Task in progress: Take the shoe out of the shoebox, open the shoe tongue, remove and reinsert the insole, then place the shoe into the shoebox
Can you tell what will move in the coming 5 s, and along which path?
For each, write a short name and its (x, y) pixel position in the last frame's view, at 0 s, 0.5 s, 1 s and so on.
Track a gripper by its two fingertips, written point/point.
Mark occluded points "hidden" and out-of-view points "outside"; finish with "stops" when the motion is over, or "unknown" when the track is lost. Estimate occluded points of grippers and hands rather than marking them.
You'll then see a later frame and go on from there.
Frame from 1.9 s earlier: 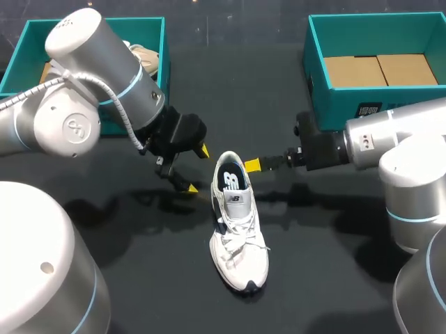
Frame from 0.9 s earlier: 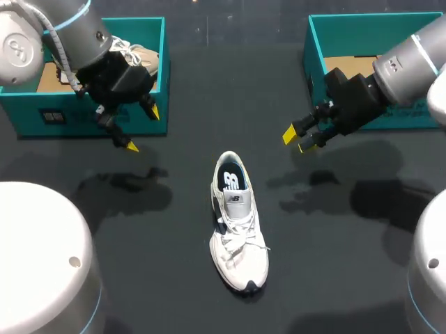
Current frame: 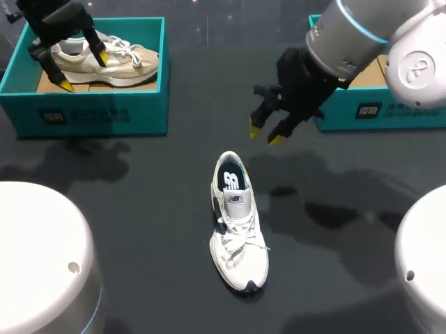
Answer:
robot's right gripper: (250, 136)/(265, 141) (219, 145)/(219, 145) (214, 145)/(214, 145) (217, 155)/(217, 155) (223, 167)/(223, 167) (230, 173)/(230, 173) (227, 186)/(227, 186) (227, 189)/(227, 189) (234, 191)/(234, 191) (231, 194)/(231, 194) (239, 190)/(239, 190)

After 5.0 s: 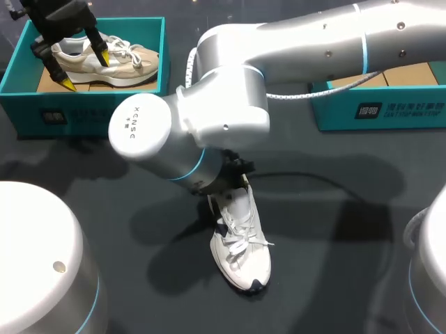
robot's right gripper: (240, 192)/(240, 192) (234, 196)/(234, 196) (233, 189)/(233, 189) (236, 190)/(236, 190) (236, 192)/(236, 192) (246, 196)/(246, 196) (243, 201)/(243, 201) (240, 198)/(240, 197) (232, 186)/(232, 186) (232, 195)/(232, 195) (228, 181)/(228, 181)

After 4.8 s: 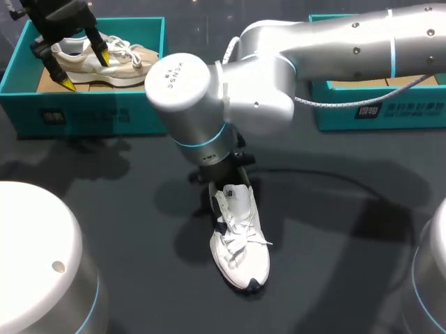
robot's right gripper: (231, 191)/(231, 191) (227, 185)/(227, 185) (229, 190)/(229, 190) (227, 185)/(230, 184) (226, 191)/(238, 187) (219, 197)/(242, 191) (212, 200)/(249, 190) (213, 199)/(249, 190) (215, 204)/(251, 197) (223, 219)/(254, 214) (229, 219)/(247, 215)

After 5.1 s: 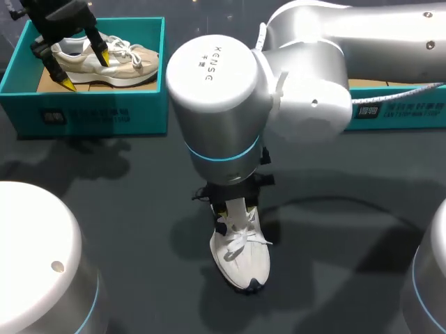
robot's right gripper: (226, 214)/(244, 211) (226, 204)/(239, 202) (228, 196)/(239, 193) (224, 194)/(234, 190) (211, 185)/(231, 168) (209, 179)/(233, 148) (213, 172)/(222, 136) (217, 171)/(215, 136) (223, 175)/(217, 143) (226, 177)/(220, 149) (225, 180)/(221, 157)

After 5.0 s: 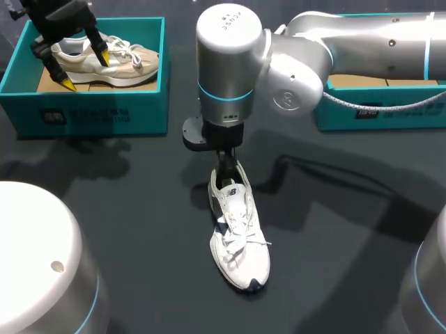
white sneaker: (238, 222) (238, 222) (239, 218) (238, 216) (261, 187) (288, 161) (319, 137) (343, 117) (357, 102) (411, 63) (442, 43)
robot's right gripper: (225, 180)/(221, 157) (225, 180)/(222, 162) (224, 174)/(223, 170) (227, 166)/(226, 161) (247, 138)/(245, 133) (255, 128)/(254, 123) (289, 94)/(287, 89) (315, 76)/(313, 72) (339, 56)/(338, 51) (386, 25)/(384, 21) (418, 12)/(415, 8)

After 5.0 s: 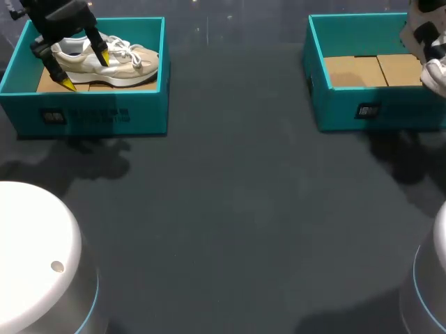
white sneaker: (442, 43) (443, 32) (444, 22) (444, 24) (444, 29) (438, 35) (427, 35) (416, 33) (405, 30) (395, 42) (395, 46)
robot's right gripper: (418, 12)/(415, 8) outside outside outside outside outside outside outside outside outside outside

